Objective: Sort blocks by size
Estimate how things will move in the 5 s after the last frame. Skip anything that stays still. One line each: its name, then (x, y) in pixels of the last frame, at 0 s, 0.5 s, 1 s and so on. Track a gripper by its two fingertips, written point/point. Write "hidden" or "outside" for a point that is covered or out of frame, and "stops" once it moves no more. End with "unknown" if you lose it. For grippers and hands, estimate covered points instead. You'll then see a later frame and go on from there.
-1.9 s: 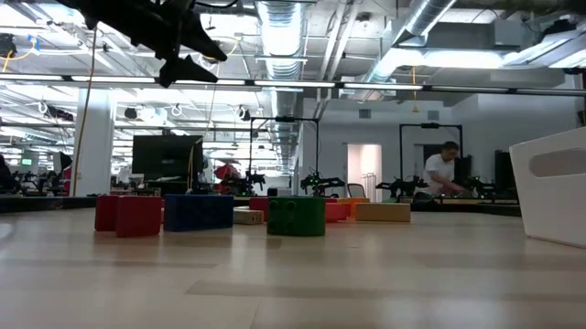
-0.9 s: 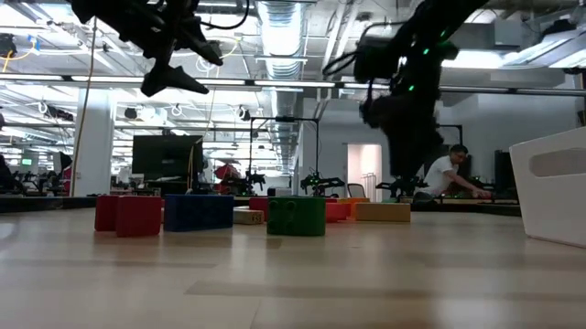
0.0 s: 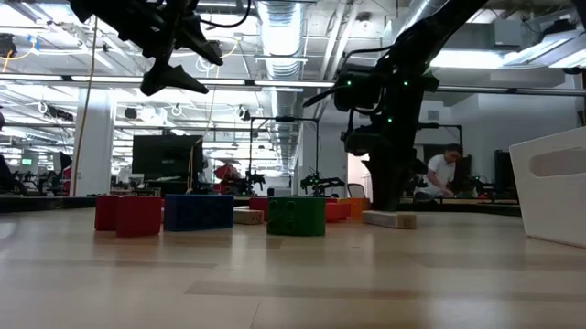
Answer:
small green block: (385, 210) (394, 193) (446, 139) hidden hidden hidden hidden hidden hidden hidden hidden
orange block: (354, 207) (354, 207) (354, 207) (354, 207) (354, 207) (354, 207) (354, 207) (354, 207) (439, 160) (524, 112) (575, 83)
robot's left gripper: (208, 92)/(221, 67) (211, 90)/(221, 67) (211, 91)/(220, 70) (228, 66)/(236, 46) (230, 61)/(238, 40) (228, 68)/(237, 44) (219, 82)/(231, 59) (214, 88)/(228, 66) (215, 87)/(227, 66) (217, 85)/(227, 64) (225, 85)/(232, 61)
robot's right gripper: (380, 212)/(384, 212) (396, 184)/(396, 184) (447, 131)/(447, 131) outside (572, 86)/(571, 99) (414, 118)/(418, 126) (371, 172)/(382, 179) (350, 200)/(364, 200) (366, 208)/(372, 207) (471, 82)/(468, 94) outside

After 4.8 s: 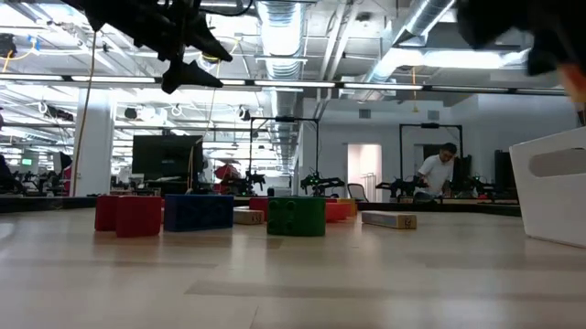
small red-orange block: (350, 208) (350, 208) (350, 208) (350, 208) (350, 208) (346, 207) (363, 207) (372, 207) stops
robot's left gripper: (224, 86)/(232, 63) (225, 83)/(232, 59) (224, 84)/(232, 58) (218, 85)/(230, 58) (208, 91)/(220, 66) (194, 87)/(206, 63) (195, 87)/(208, 65) (198, 86)/(208, 67) (204, 80)/(213, 60) (201, 83)/(210, 61) (192, 92)/(200, 73)
robot's right gripper: outside (583, 75)/(584, 96) (403, 106)/(408, 117) (349, 168)/(363, 174) (323, 196)/(341, 196) (332, 206)/(344, 202) (346, 188)/(350, 186) (359, 103)/(359, 104) (353, 110)/(371, 117) (339, 172)/(370, 177) (345, 184)/(374, 188)

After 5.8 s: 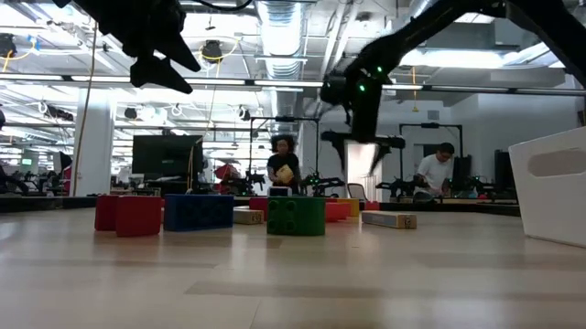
red rectangular block: hidden hidden hidden hidden hidden hidden (291, 176) (307, 129) (414, 111) (560, 76) hidden
robot's left gripper: (192, 92)/(199, 72) (173, 78)/(178, 60) (178, 85)/(183, 69) (176, 91)/(184, 74) (169, 96)/(179, 80) (168, 97)/(178, 82) (166, 97)/(176, 82) (167, 97)/(177, 82) (212, 48)/(213, 25) (256, 73)/(266, 53) (260, 80)/(270, 59)
robot's right gripper: (341, 171)/(367, 174) (292, 138)/(316, 147) (279, 149)/(300, 156) (287, 172)/(302, 174) (283, 191)/(291, 189) (292, 207)/(297, 205) (293, 191)/(297, 190) (303, 128)/(307, 131) (405, 114)/(408, 120) outside outside

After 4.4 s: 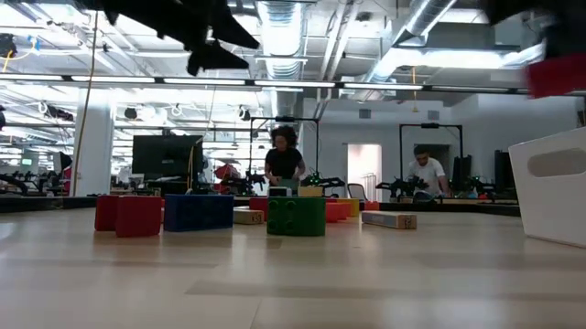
large blue block: (199, 212) (199, 212) (199, 212) (199, 212) (199, 212) (199, 212) (199, 212) (204, 200) (256, 126) (295, 62) (296, 31)
robot's left gripper: (250, 67)/(259, 49) (260, 80)/(270, 60) (261, 80)/(269, 58) (253, 77)/(252, 52) (253, 105)/(259, 75) (219, 130)/(233, 103) (185, 210)/(206, 198) (183, 225)/(190, 223) (256, 132)/(260, 125) (299, 82)/(301, 71) (298, 34)/(299, 21)
robot's right gripper: outside outside outside (514, 68)/(519, 90) (414, 74)/(416, 92) (394, 111)/(389, 123) (384, 103)/(385, 113) (387, 101)/(387, 111) (418, 75)/(415, 92) outside/(328, 15) outside/(291, 23)

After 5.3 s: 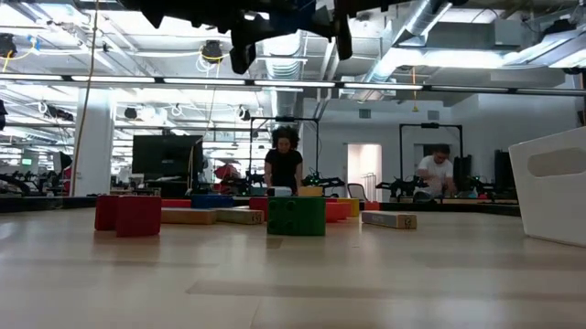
large blue block: (293, 13) (307, 20) (410, 31) hidden hidden hidden hidden hidden hidden hidden hidden
robot's left gripper: (296, 30)/(297, 17) (296, 33)/(297, 18) (282, 72)/(289, 39) (282, 75)/(290, 47) (279, 83)/(289, 59) (269, 92)/(275, 67) (235, 104)/(234, 75) (158, 170)/(133, 155) (149, 206)/(123, 204) (146, 204)/(144, 203) (166, 174)/(166, 174)
robot's right gripper: outside/(281, 20) outside/(278, 16) (365, 23)/(364, 41) outside outside outside (494, 47)/(494, 68) (429, 82)/(429, 95) (436, 76)/(435, 90) stops

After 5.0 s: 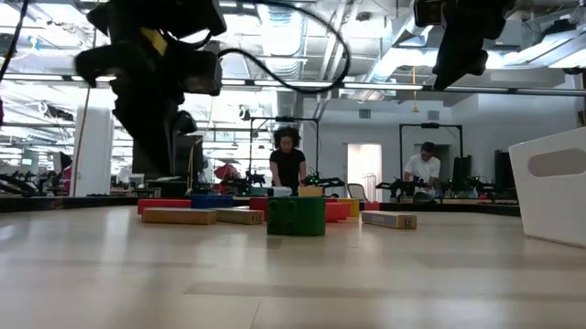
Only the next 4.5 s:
large red block: hidden hidden hidden hidden hidden hidden (187, 117) (267, 48) (299, 17) (299, 13)
robot's left gripper: (166, 174)/(166, 174) (3, 30)/outside outside outside outside outside (187, 124)/(183, 123) (299, 42)/(299, 40) (307, 9)/(307, 7) (307, 1)/outside
robot's right gripper: (436, 75)/(437, 90) (439, 89)/(438, 100) (432, 95)/(433, 105) (441, 99)/(441, 108) (440, 99)/(440, 108) (440, 98)/(440, 108) (426, 74)/(427, 88) outside/(335, 22) outside/(292, 5) outside/(286, 13)

